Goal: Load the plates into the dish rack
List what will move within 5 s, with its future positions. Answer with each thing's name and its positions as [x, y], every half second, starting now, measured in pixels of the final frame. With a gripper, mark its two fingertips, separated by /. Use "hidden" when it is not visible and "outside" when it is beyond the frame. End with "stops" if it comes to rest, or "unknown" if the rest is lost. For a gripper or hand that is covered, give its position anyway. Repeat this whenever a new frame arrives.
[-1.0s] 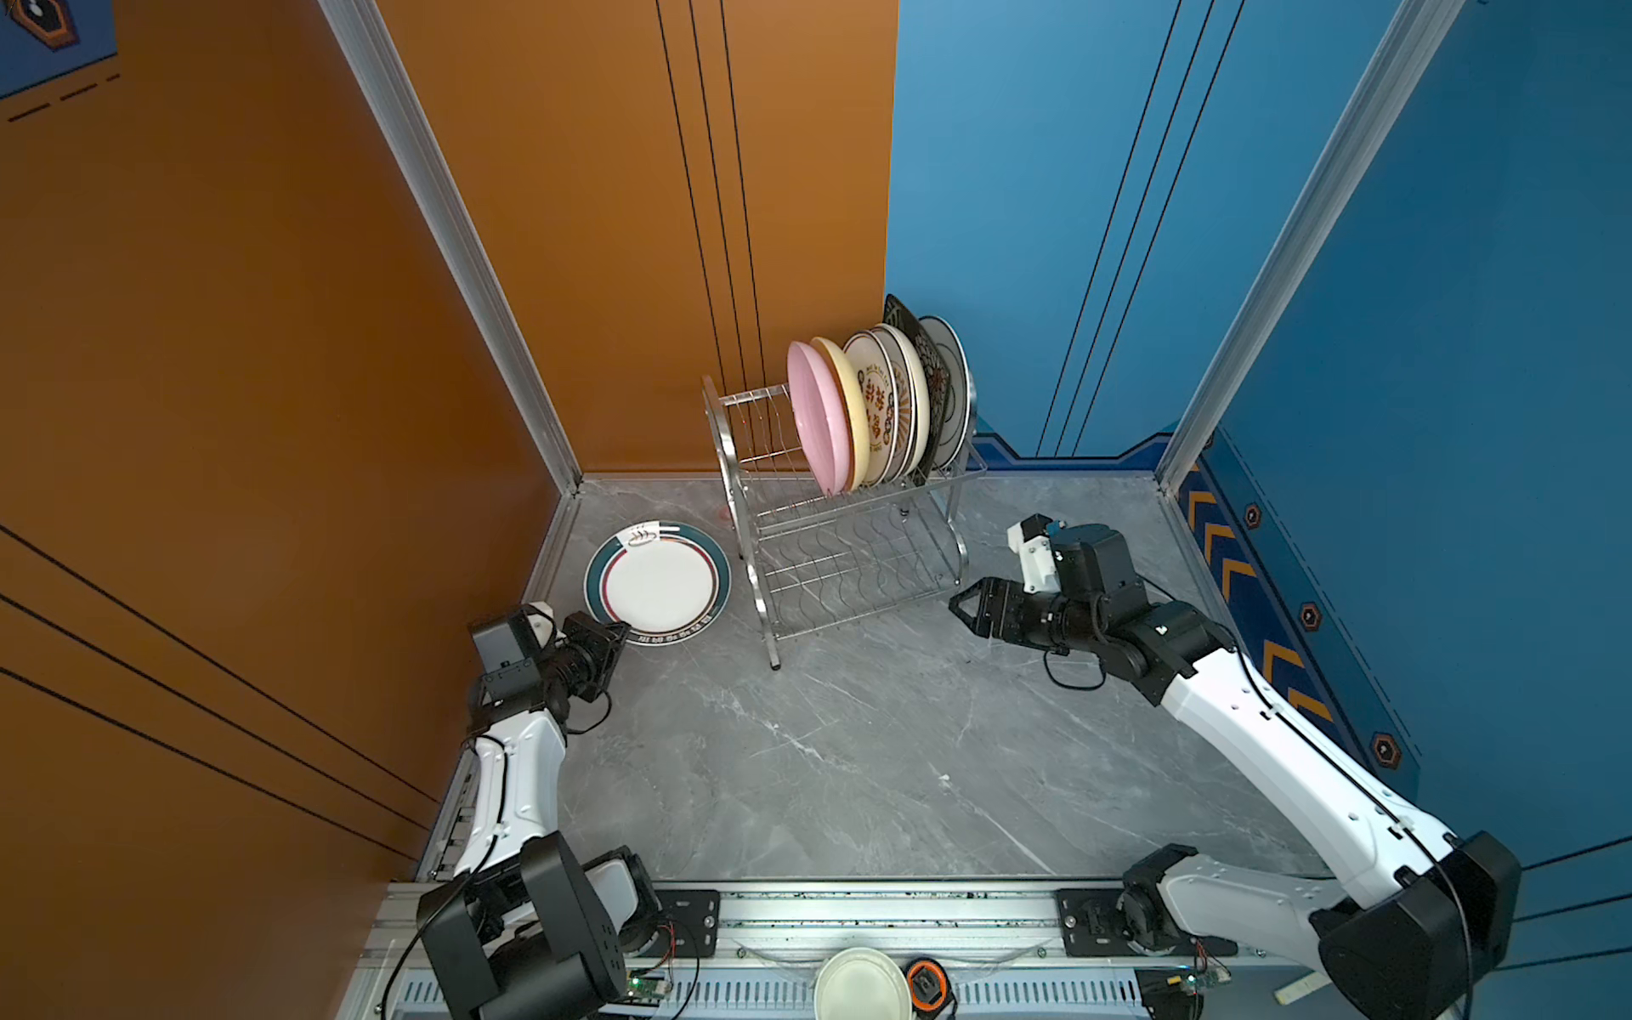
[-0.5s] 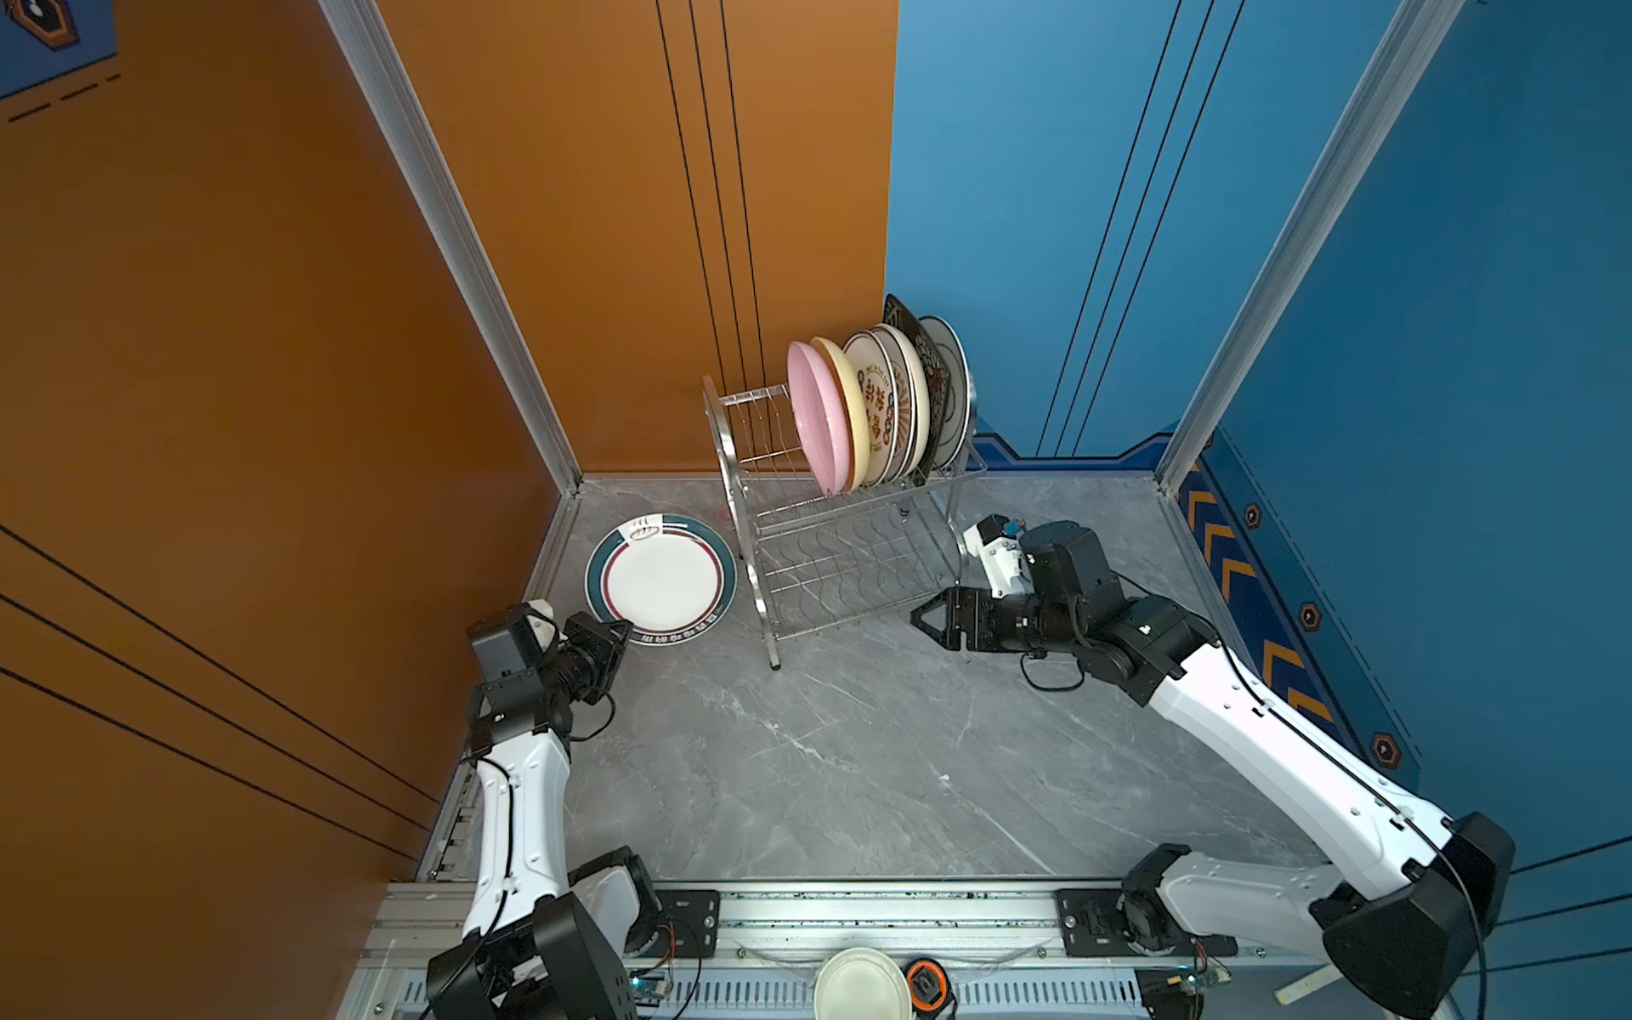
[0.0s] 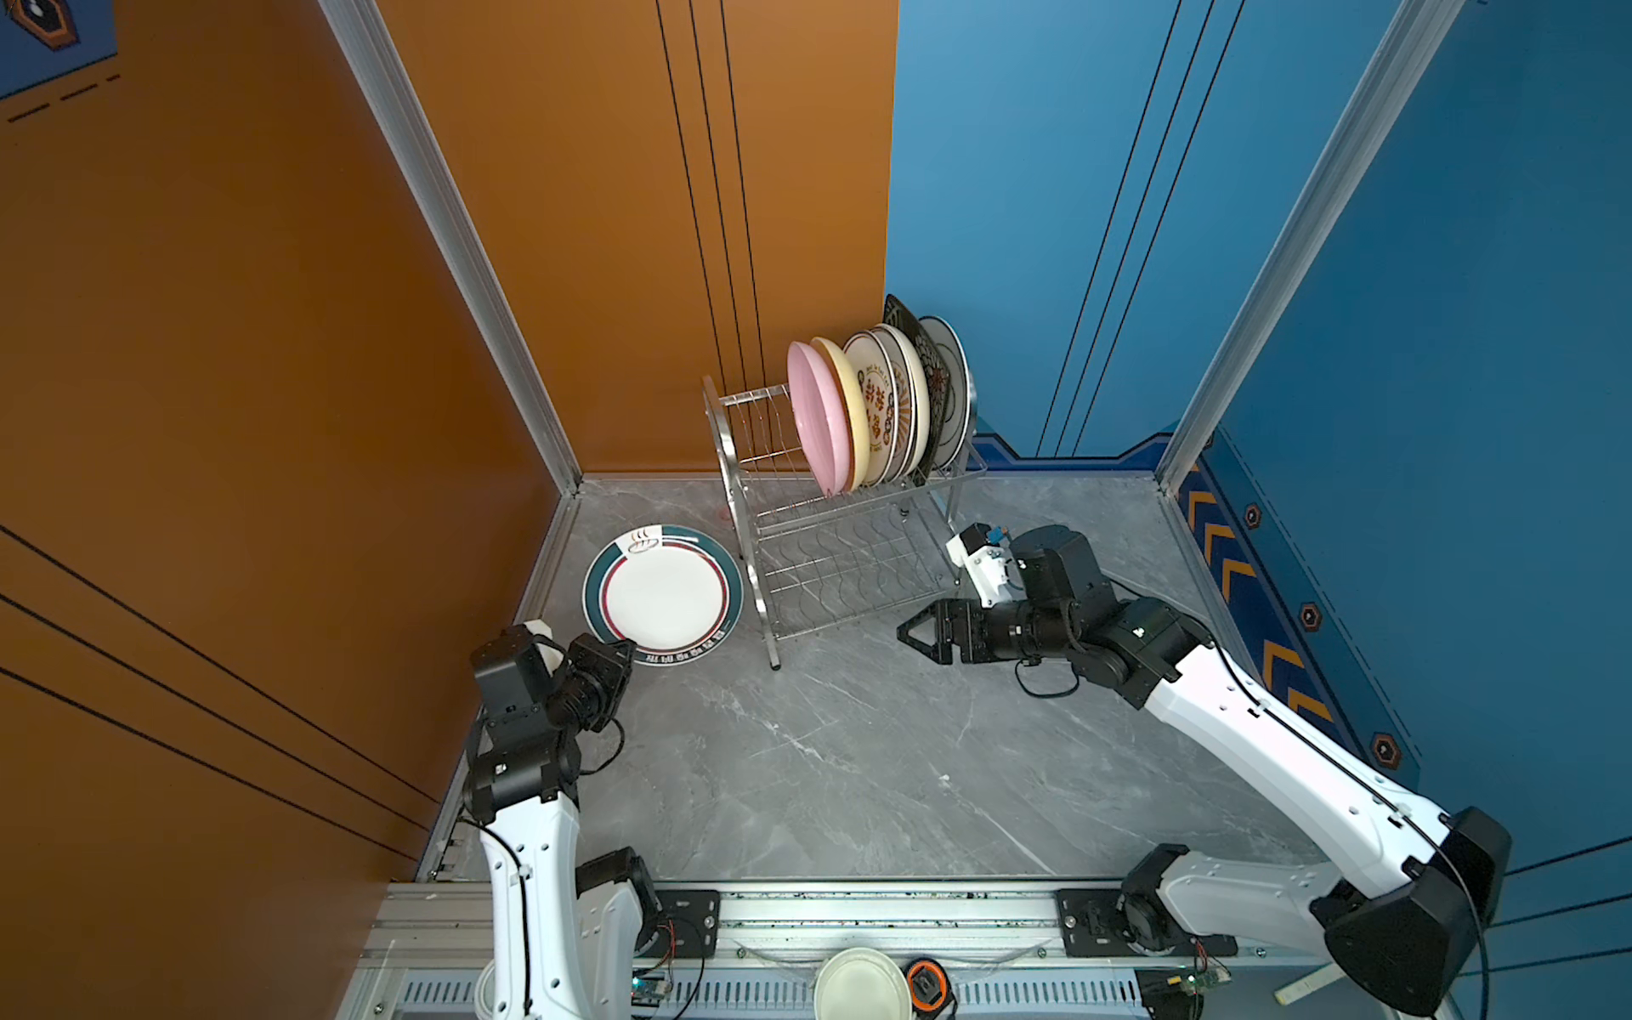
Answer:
white plate with teal and red rim: [663, 597] [701, 624] [739, 652] [765, 668] [773, 663] [793, 650] [824, 564] [838, 483] [784, 425] [779, 405] [786, 395]
robot's left gripper: [631, 646]/[632, 642] [665, 699]/[666, 695] [704, 715]/[704, 711] [715, 714]/[716, 710] [719, 709]/[721, 705] [694, 695]/[719, 655] [660, 650]/[697, 603] [668, 615]/[708, 576] [685, 606]/[724, 571] [697, 603]/[736, 570] [698, 603]/[737, 570]
robot's right gripper: [900, 634]/[939, 633] [868, 662]/[909, 654] [822, 657]/[861, 653] [795, 659]/[816, 661] [803, 650]/[807, 651] [824, 635]/[828, 636] [869, 582]/[875, 582] [880, 464]/[888, 463] [820, 421]/[829, 418] [786, 398]/[795, 397] [809, 385]/[816, 384]

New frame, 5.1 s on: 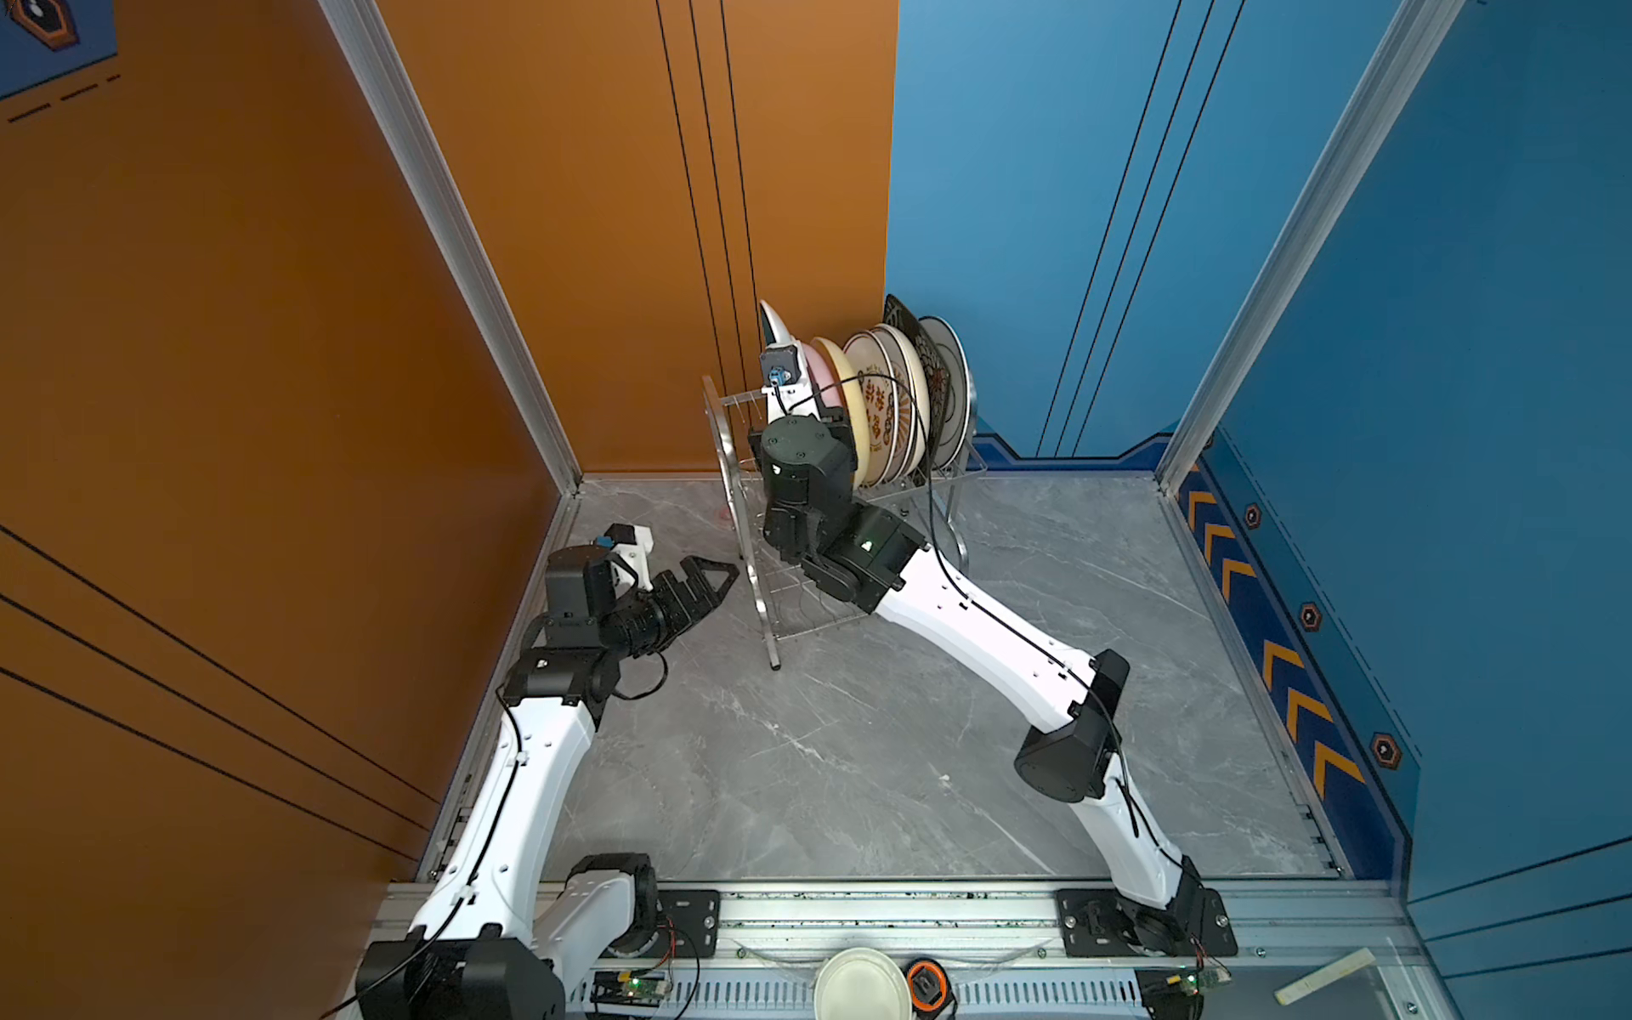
white plate with teal and red rim: [788, 393] [788, 401] [789, 408] [791, 413] [797, 419] [811, 421] stops
robot's left gripper: [698, 603]/[736, 571] [698, 612]/[736, 580] [695, 612]/[733, 579] [693, 612]/[731, 578] [693, 612]/[730, 578] [690, 611]/[728, 577] [684, 610]/[722, 576] [657, 608]/[708, 580] [635, 619]/[696, 603] stops
robot's right gripper: [807, 388]/[815, 388] [803, 401]/[810, 400] [813, 404]/[820, 404] [805, 411]/[820, 410] [787, 419]/[818, 415] [787, 415]/[833, 409] [818, 425]/[876, 419] [896, 504]/[961, 498] [995, 563]/[1066, 564] [1055, 591]/[1120, 599] [1056, 604]/[1118, 609]

